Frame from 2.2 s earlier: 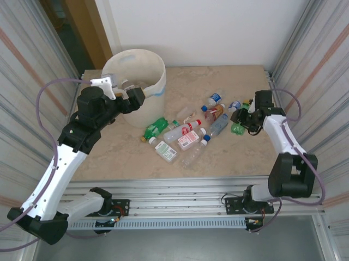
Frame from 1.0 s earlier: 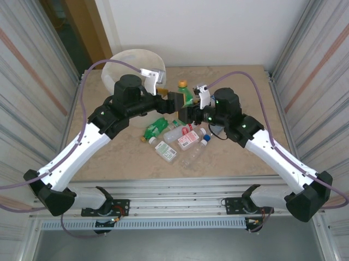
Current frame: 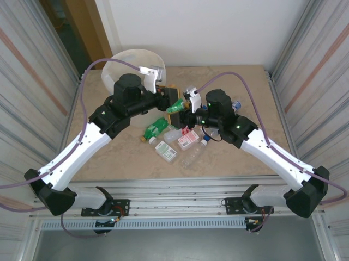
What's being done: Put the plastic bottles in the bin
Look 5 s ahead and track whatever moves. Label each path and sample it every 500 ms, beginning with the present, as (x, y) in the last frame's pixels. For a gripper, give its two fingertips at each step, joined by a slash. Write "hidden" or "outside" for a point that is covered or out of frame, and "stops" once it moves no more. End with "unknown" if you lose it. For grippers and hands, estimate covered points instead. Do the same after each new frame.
green bottle with orange cap: (175, 102) (172, 101) (167, 99) (146, 84) (127, 61) (126, 66) (127, 72) (129, 79) (127, 86) hidden hidden
robot's left gripper: (173, 89)/(179, 90) (173, 89)/(178, 91) (163, 86)/(169, 87) (136, 64)/(143, 64) (117, 42)/(125, 42) (119, 48)/(126, 49) (122, 55)/(129, 55) (126, 61)/(132, 61) (122, 64)/(137, 63) (118, 67)/(139, 66) (131, 96)/(151, 96)
robot's right gripper: (168, 115)/(176, 109) (167, 117)/(178, 107) (168, 115)/(183, 103) (179, 110)/(197, 100) (193, 104)/(213, 100) (210, 103)/(231, 107) (215, 109)/(234, 116) (220, 124)/(238, 132) (215, 129)/(232, 137) (211, 127)/(228, 135) (208, 123)/(224, 131)

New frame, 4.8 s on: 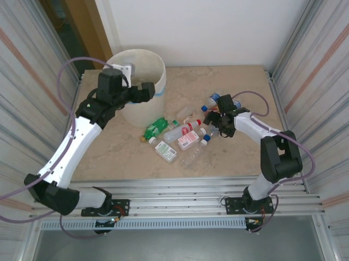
bluish clear bottle with blue cap: (217, 127) (217, 127) (220, 129) (220, 125) (218, 118) (199, 109) (185, 106) (175, 106) (171, 106) (168, 105) (160, 99)
robot's left gripper: (130, 85)/(151, 86) (131, 99)/(150, 98) (130, 97)/(150, 95) (129, 99)/(148, 96) (129, 100)/(147, 96) (138, 98)/(156, 96) (152, 100)/(170, 100) (157, 99)/(175, 100) (161, 97)/(176, 96) (167, 98)/(175, 97) (157, 91)/(165, 91)
robot's right gripper: (208, 122)/(224, 130) (211, 124)/(224, 131) (216, 129)/(226, 134) (218, 130)/(226, 135) (216, 119)/(224, 121) (193, 108)/(202, 107) (178, 107)/(185, 104) (169, 108)/(175, 104) (164, 111)/(170, 106) (164, 110)/(170, 105) (167, 108)/(182, 98)

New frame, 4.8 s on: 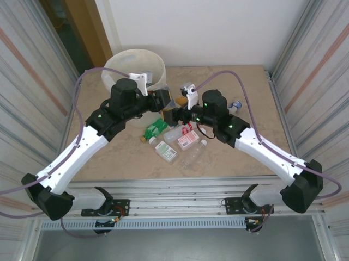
bluish clear bottle with blue cap: (166, 104) (152, 92) (139, 74) (133, 63) (130, 58) (128, 54) (134, 64) (143, 78) (143, 84) (140, 88) hidden
robot's left gripper: (162, 94)/(169, 94) (146, 86)/(155, 85) (131, 63)/(140, 62) (119, 53)/(128, 50) (114, 44)/(124, 41) (119, 44)/(128, 41) (128, 56)/(137, 54) (127, 61)/(141, 58) (128, 61)/(148, 58) (133, 77)/(153, 75) (130, 88)/(149, 84)
robot's right gripper: (163, 110)/(176, 100) (174, 110)/(191, 100) (186, 109)/(205, 104) (199, 111)/(220, 112) (207, 112)/(228, 116) (210, 118)/(230, 124) (207, 133)/(226, 139) (198, 146)/(217, 151) (193, 153)/(212, 157) (186, 154)/(204, 158) (186, 155)/(203, 159)

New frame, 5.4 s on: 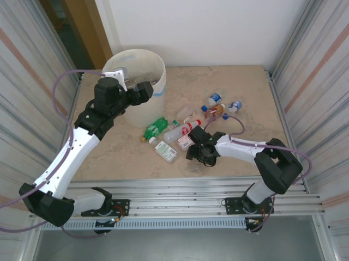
unlabelled clear bottle with white cap: (198, 156) (202, 155) (205, 146) (201, 129) (191, 119) (179, 114) (173, 113) (171, 112) (166, 108) (156, 96) (136, 67)
robot's left gripper: (130, 89)/(149, 85) (129, 89)/(148, 85) (128, 89)/(147, 84) (135, 90)/(153, 87) (146, 94)/(162, 94) (163, 98)/(176, 100) (168, 95)/(175, 96) (170, 96)/(175, 97) (168, 96)/(172, 96) (149, 77)/(154, 77) (119, 44)/(125, 43)
robot's right gripper: (191, 157)/(205, 160) (193, 157)/(203, 159) (200, 147)/(211, 148) (196, 129)/(207, 127) (181, 119)/(190, 115) (168, 117)/(176, 111) (165, 120)/(173, 114) (164, 119)/(172, 113) (163, 120)/(173, 112) (174, 116)/(190, 105) (188, 113)/(207, 111)

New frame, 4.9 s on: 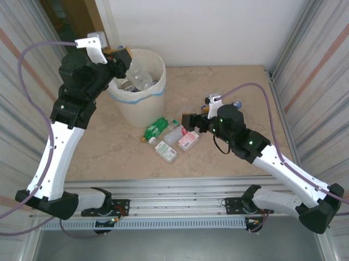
unlabelled clear bottle with white cap: (137, 71) (134, 58) (136, 68) (139, 78) (144, 82) stops
square bottle with pink label: (190, 139) (190, 139) (190, 139) (190, 139) (190, 139) (190, 139) (191, 139) (194, 139) (196, 140) (196, 131) (195, 121)
robot's left gripper: (122, 50)/(128, 50) (125, 36)/(132, 36) (130, 47)/(136, 47) (132, 56)/(140, 55) (129, 60)/(144, 59) (126, 64)/(147, 62) (136, 88)/(157, 88) (136, 92)/(156, 91) (136, 93)/(156, 92) stops
robot's right gripper: (184, 114)/(203, 109) (196, 121)/(214, 125) (194, 125)/(211, 131) (190, 131)/(208, 137) (188, 134)/(205, 140) (183, 139)/(201, 144) (180, 139)/(198, 144) (186, 143)/(200, 147) (188, 144)/(203, 147) (190, 145)/(203, 147) (191, 134)/(203, 134)

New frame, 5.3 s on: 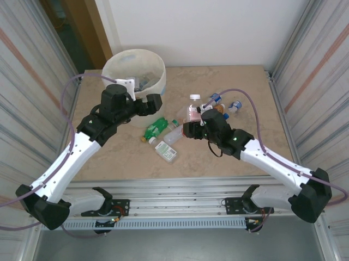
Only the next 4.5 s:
square bottle with pink label: (194, 114) (185, 109) (178, 105) (176, 104) (173, 103) (168, 98) (152, 81) (135, 64) (128, 59) (128, 61)
robot's left gripper: (141, 98)/(159, 98) (161, 106)/(177, 109) (171, 104)/(182, 106) (174, 104)/(180, 105) (174, 104)/(180, 105) (169, 99)/(175, 100) (141, 69)/(148, 69) (125, 56)/(133, 54) (123, 58)/(131, 56) (124, 62)/(134, 60)
robot's right gripper: (186, 125)/(199, 123) (177, 121)/(188, 116) (169, 119)/(180, 112) (166, 118)/(177, 112) (165, 119)/(178, 111) (168, 119)/(185, 109) (175, 119)/(193, 111) (177, 122)/(196, 117) (178, 124)/(197, 120) (178, 125)/(197, 122)

